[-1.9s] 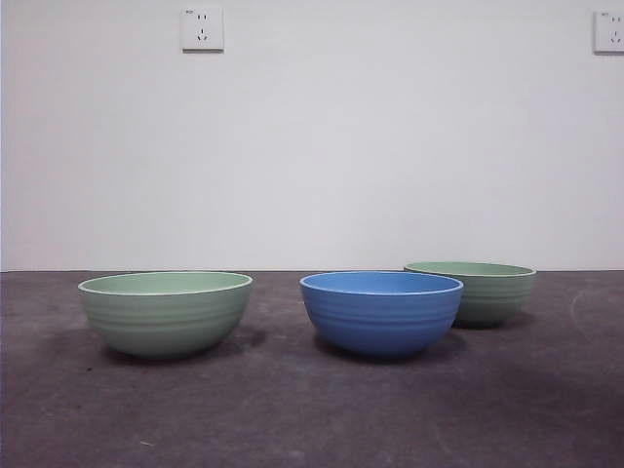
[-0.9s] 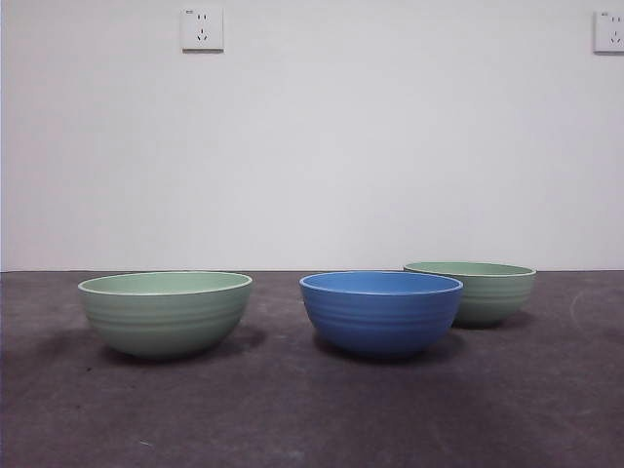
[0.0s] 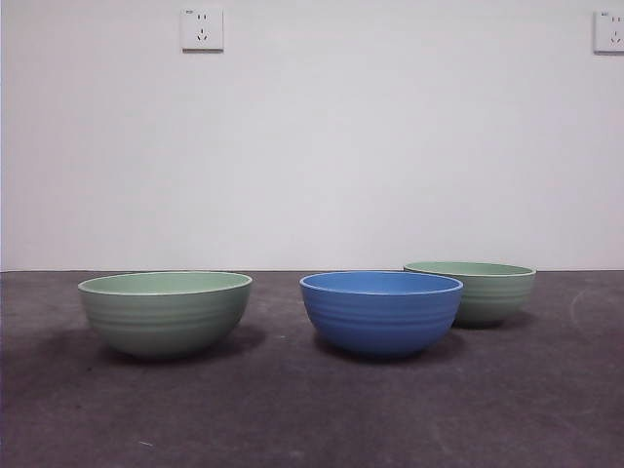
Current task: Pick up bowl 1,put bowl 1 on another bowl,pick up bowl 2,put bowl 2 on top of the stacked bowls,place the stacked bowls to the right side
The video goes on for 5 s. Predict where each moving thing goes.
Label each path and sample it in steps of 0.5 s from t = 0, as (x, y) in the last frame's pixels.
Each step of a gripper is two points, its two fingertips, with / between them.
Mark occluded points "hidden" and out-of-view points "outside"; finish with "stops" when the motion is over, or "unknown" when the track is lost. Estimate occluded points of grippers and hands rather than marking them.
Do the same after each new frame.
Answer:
green bowl: (470, 294) (470, 294) (470, 294) (470, 294) (470, 294) (470, 294) (470, 291) (466, 230) (427, 203) (390, 260) (384, 289)
right gripper: outside outside outside (498, 149)/(596, 186) (481, 220)/(575, 250) (496, 265)/(569, 287) (520, 278)/(539, 285) (520, 220)/(532, 224) (482, 191)/(497, 194) (446, 243)/(461, 244) (430, 245)/(460, 251)

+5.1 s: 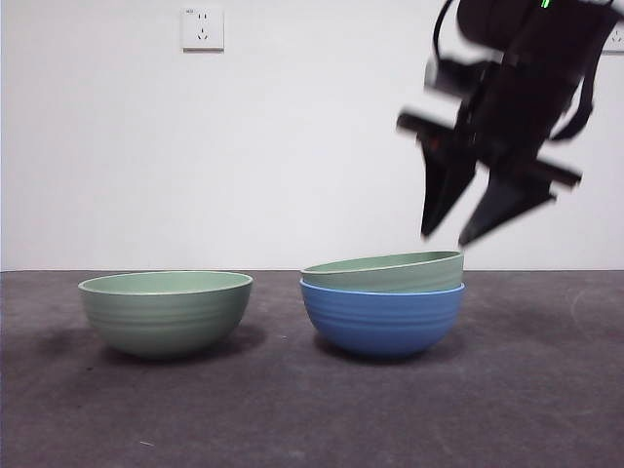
green bowl: (165, 314) (165, 314) (165, 314) (163, 308) (222, 199) (347, 165) (377, 249) (381, 272) (380, 273) (380, 273) (386, 264)
left gripper: outside (25, 184)/(84, 143) (62, 265)/(104, 250) (88, 294)/(99, 296) (153, 193)/(162, 194) (275, 165)/(283, 165) (303, 242)/(310, 243) (286, 223)/(336, 208) (256, 115)/(313, 93) outside outside
right gripper: (425, 237)/(462, 245) outside outside outside outside outside outside outside outside (411, 237)/(495, 267) (420, 274)/(480, 298)

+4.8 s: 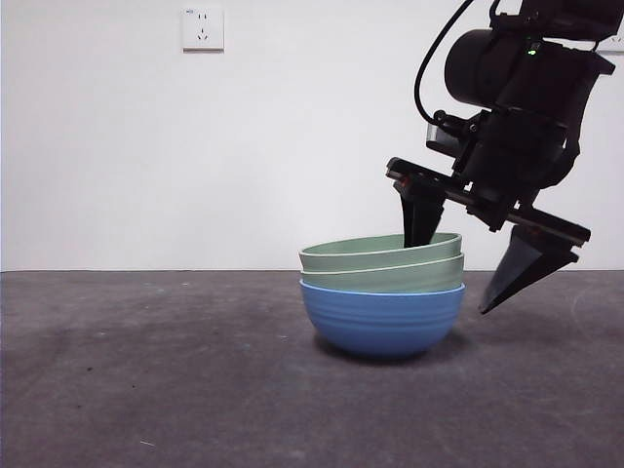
green bowl: (383, 292) (394, 272) (438, 262) (502, 272) (507, 283) stops
green bowl: (380, 273) (393, 254) (438, 244) (502, 255) (507, 268) stops
blue bowl: (381, 313) (393, 293) (437, 281) (502, 289) (507, 298) stops
right gripper: (409, 283)/(483, 312) (435, 264)/(478, 282) (487, 254)/(511, 263) (548, 264)/(572, 274) (544, 262)/(585, 284) (548, 132)/(617, 164) outside outside outside outside outside

